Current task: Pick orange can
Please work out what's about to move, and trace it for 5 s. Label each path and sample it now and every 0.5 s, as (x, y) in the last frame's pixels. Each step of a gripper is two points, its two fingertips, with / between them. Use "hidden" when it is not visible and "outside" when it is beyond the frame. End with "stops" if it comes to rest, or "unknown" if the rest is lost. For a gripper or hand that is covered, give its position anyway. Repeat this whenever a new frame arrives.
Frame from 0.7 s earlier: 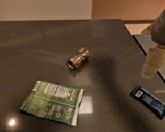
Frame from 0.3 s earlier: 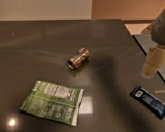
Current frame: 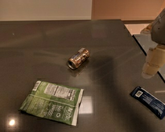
orange can: (79, 59) (79, 59) (79, 59) (79, 59) (79, 59) (79, 59) (79, 59) (79, 58) (79, 58) (80, 57) (82, 52)
robot gripper: (141, 33)/(146, 77) (120, 33)/(130, 75) (104, 33)/(118, 71) (90, 33)/(108, 66) (81, 36)/(102, 65) (73, 40)/(97, 65) (67, 45)/(94, 67) (65, 51)/(91, 68) (68, 56)/(86, 67) (70, 58)/(83, 65) (71, 53)/(85, 61)

